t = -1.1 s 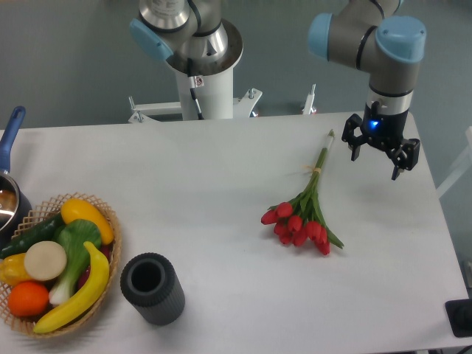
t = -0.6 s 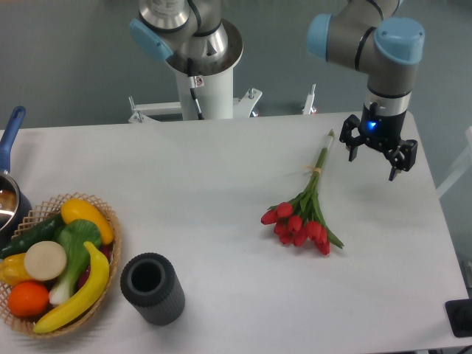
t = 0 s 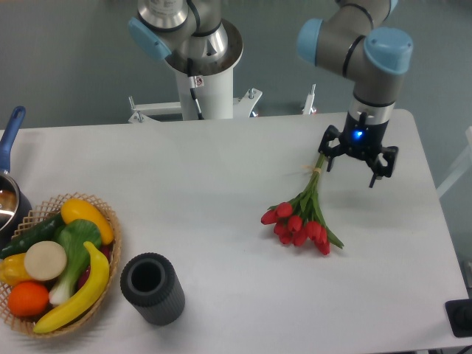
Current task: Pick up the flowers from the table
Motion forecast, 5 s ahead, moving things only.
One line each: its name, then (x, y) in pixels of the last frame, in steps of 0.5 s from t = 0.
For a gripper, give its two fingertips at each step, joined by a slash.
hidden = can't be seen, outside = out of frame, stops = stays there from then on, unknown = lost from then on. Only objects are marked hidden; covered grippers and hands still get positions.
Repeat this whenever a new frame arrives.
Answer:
bunch of red tulips: (305, 206) (305, 206) (305, 206) (305, 206) (305, 206) (305, 206) (303, 206) (300, 205) (300, 203) (301, 199) (296, 183)
gripper: (371, 184)/(331, 170) (350, 191)/(312, 177) (336, 202)/(301, 186) (328, 202)/(295, 185) (321, 204)/(289, 187) (320, 204)/(288, 187) (316, 204)/(290, 190) (312, 203)/(293, 192) (308, 200)/(295, 193) (312, 196)/(300, 191) (322, 190)/(308, 185)

